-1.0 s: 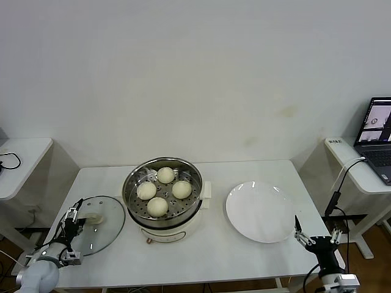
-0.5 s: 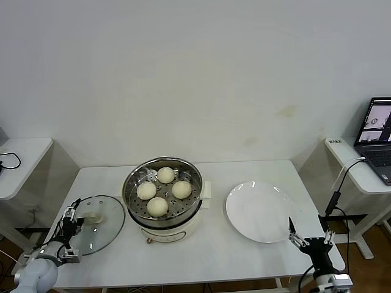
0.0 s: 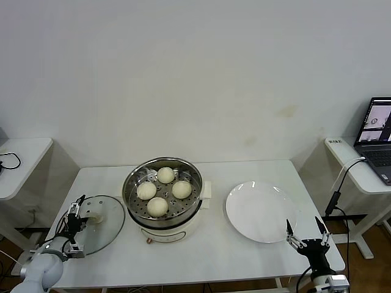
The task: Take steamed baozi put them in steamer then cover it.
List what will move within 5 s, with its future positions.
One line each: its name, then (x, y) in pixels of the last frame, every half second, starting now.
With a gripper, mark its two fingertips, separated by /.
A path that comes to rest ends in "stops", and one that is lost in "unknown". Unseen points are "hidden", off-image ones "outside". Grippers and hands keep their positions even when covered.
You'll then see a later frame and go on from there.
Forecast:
glass lid with cream handle: (92, 225) (91, 224) (90, 223) (87, 222) (75, 222) (72, 207) (87, 193) (124, 186) (148, 186) (162, 188) (162, 189)
robot's left gripper: (83, 196)/(88, 212) (84, 199)/(87, 210) (86, 206)/(87, 208) (86, 206)/(87, 207) (72, 202)/(73, 203) (48, 191)/(49, 192) (74, 168)/(76, 170) (118, 160)/(119, 162) (146, 161)/(146, 163) (158, 163)/(159, 165) (160, 164)/(161, 166)
robot's right gripper: (318, 219)/(291, 220) (318, 219)/(291, 220) (317, 219)/(290, 221) (316, 219)/(289, 221) (311, 216)/(284, 219) (305, 214)/(278, 218) (300, 216)/(274, 221) (289, 218)/(263, 223) (281, 220)/(256, 225) (278, 221)/(253, 227) (277, 222)/(253, 228)

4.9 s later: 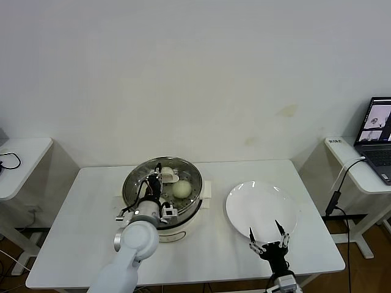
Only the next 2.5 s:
robot's left gripper: (160, 164)/(161, 165) (161, 164)/(162, 167) (155, 161)/(160, 176) (144, 166)/(155, 184) (104, 186)/(132, 198) (75, 227)/(107, 226)
robot's right gripper: (278, 222)/(253, 228) (275, 223)/(251, 229) (274, 225)/(249, 231) (275, 227)/(251, 234) (278, 229)/(254, 235) (288, 229)/(263, 235)

